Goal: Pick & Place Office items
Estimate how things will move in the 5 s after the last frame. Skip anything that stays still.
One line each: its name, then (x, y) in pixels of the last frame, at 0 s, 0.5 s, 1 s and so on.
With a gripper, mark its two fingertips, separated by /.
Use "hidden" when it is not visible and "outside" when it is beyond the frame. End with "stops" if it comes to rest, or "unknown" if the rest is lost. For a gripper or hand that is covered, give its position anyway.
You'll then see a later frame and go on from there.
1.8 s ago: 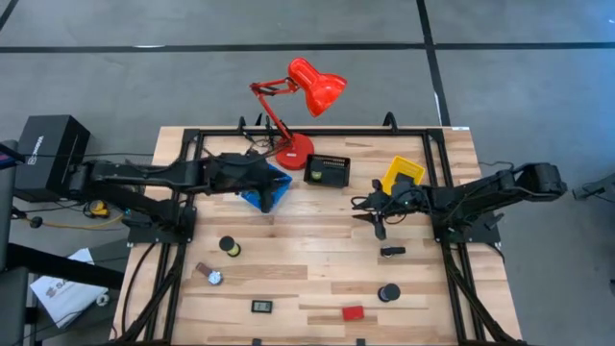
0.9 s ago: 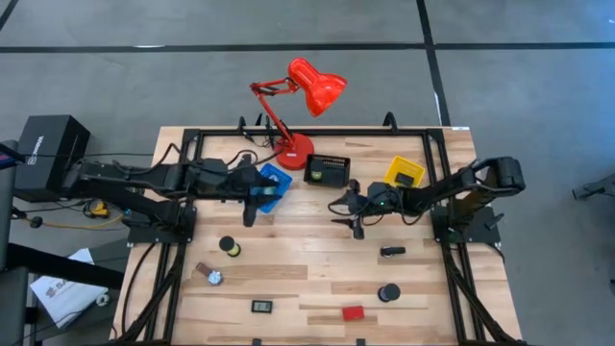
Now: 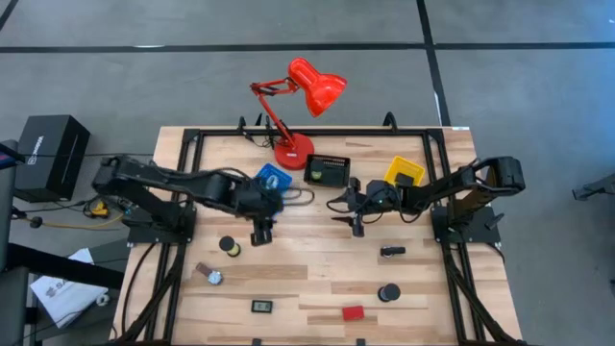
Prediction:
small black digital clock: (261, 307) (261, 307) hidden hidden hidden hidden hidden (309, 224) (312, 215) (316, 199) (316, 194)
robot's left gripper: (275, 211)/(276, 222) (277, 246)/(278, 257) (266, 285)/(266, 299) (256, 297)/(255, 317) (256, 292)/(257, 312) (258, 295)/(259, 315) (257, 295)/(258, 309) (290, 247)/(292, 257) (299, 195)/(302, 205) (307, 192)/(309, 203) (310, 186)/(312, 196)
robot's right gripper: (331, 218)/(331, 203) (331, 221)/(331, 206) (331, 225)/(330, 210) (333, 234)/(330, 218) (332, 232)/(330, 216) (332, 232)/(329, 216) (332, 232)/(329, 216) (331, 232)/(329, 216) (325, 224)/(326, 210) (321, 203)/(324, 194) (318, 195)/(321, 186)

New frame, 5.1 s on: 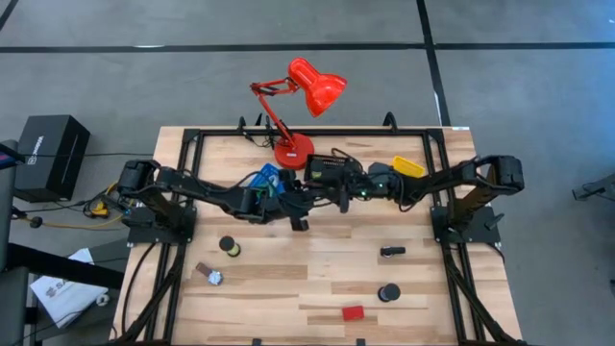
small black digital clock: (316, 193) (316, 189) (324, 185) (332, 181) (350, 182) (373, 185) (397, 188) stops
robot's right gripper: (316, 191)/(319, 183) (313, 186)/(316, 181) (314, 188)/(315, 186) (320, 193)/(321, 191) (369, 174)/(370, 173) (396, 188)/(398, 186) (402, 188)/(405, 185) (401, 183)/(403, 180) (397, 185)/(402, 179) (393, 190)/(400, 181) (397, 186)/(402, 179)

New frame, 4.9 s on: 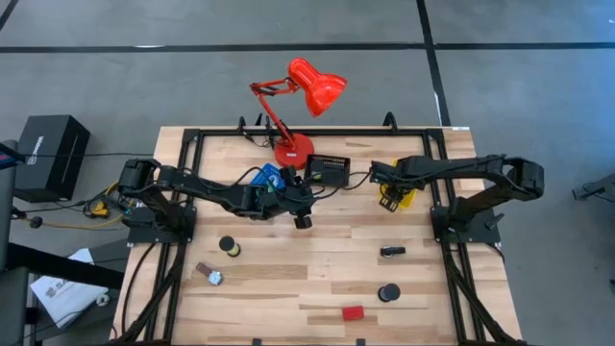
robot's left gripper: (314, 183)/(317, 196) (314, 183)/(318, 196) (314, 183)/(318, 196) (315, 184)/(319, 197) (315, 184)/(319, 197) (315, 184)/(319, 197) (321, 195)/(324, 208) (325, 214)/(326, 228) (326, 214)/(326, 227) (327, 210)/(327, 224) (327, 202)/(328, 215)
robot's right gripper: (394, 190)/(399, 183) (401, 180)/(406, 175) (403, 187)/(406, 182) (406, 178)/(410, 173) (393, 197)/(395, 191) (375, 221)/(375, 214) (356, 226)/(355, 219) (345, 230)/(345, 223) (340, 234)/(339, 227) (340, 236)/(340, 230) (339, 230)/(340, 223)

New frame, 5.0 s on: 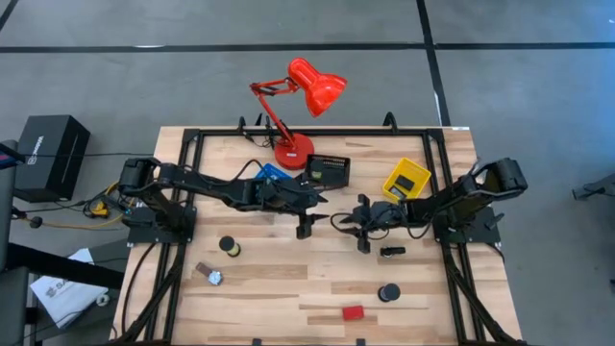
black wristwatch: (392, 251) (392, 251) hidden hidden hidden hidden hidden (335, 186) (327, 180) stops
robot's left gripper: (327, 202)/(328, 215) (328, 201)/(329, 215) (328, 201)/(329, 215) (329, 201)/(330, 215) (329, 201)/(331, 214) (330, 200)/(331, 214) (331, 200)/(332, 213) (328, 185)/(331, 199) (327, 177)/(331, 190) (327, 177)/(330, 184) (328, 177)/(329, 180)
robot's right gripper: (339, 230)/(340, 223) (340, 236)/(340, 224) (373, 244)/(374, 233) (393, 257)/(393, 245) (395, 256)/(395, 247) (390, 248)/(390, 244) (358, 204)/(359, 199) (340, 185)/(341, 180) (330, 182)/(333, 177) (329, 184)/(331, 179) (330, 188)/(333, 182)

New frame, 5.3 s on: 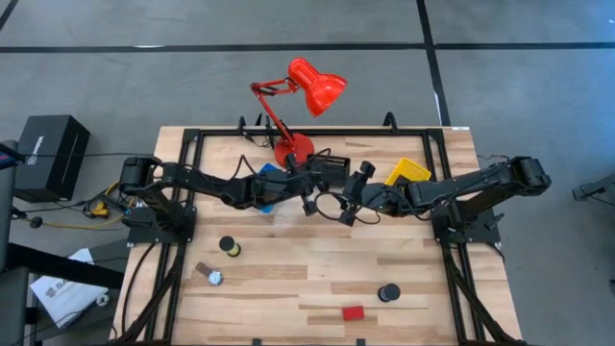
black wristwatch: (321, 180) (286, 172) (279, 181) (271, 190) hidden hidden hidden hidden (267, 194) stops
robot's left gripper: (325, 176)/(325, 176) (288, 156)/(289, 157) (267, 173)/(268, 174) (269, 177)/(272, 181) (275, 170)/(279, 175) (296, 183)/(298, 189) (304, 197)/(305, 203) (302, 213)/(304, 224) (280, 213)/(283, 225) (255, 228)/(258, 240) (240, 235)/(245, 251)
robot's right gripper: (331, 192)/(336, 179) (334, 195)/(341, 180) (334, 194)/(341, 180) (334, 193)/(341, 178) (334, 193)/(341, 178) (334, 193)/(341, 178) (333, 190)/(339, 176) (331, 219)/(327, 203) (323, 213)/(319, 196) stops

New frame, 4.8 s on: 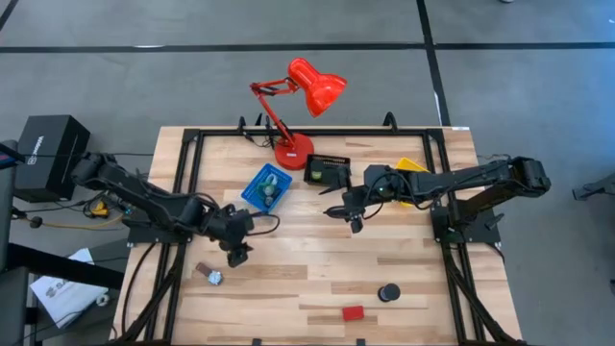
green bottle with black cap: (230, 246) hidden hidden hidden hidden (257, 215) (268, 213) (279, 210) (287, 208) stops
robot's left gripper: (248, 233)/(252, 248) (233, 242)/(238, 256) (229, 241)/(234, 253) (231, 242)/(235, 251) (250, 227)/(254, 237) (272, 205)/(275, 214) (280, 197)/(284, 205) (299, 193)/(302, 201) (310, 192)/(311, 196) (306, 179)/(307, 182) (289, 169)/(290, 171)
robot's right gripper: (323, 212)/(320, 195) (323, 212)/(320, 195) (323, 212)/(320, 195) (325, 213)/(322, 197) (336, 220)/(333, 204) (342, 233)/(338, 217) (339, 234)/(335, 218) (337, 233)/(334, 217) (338, 234)/(335, 218) (333, 235)/(331, 219) (302, 214)/(304, 199)

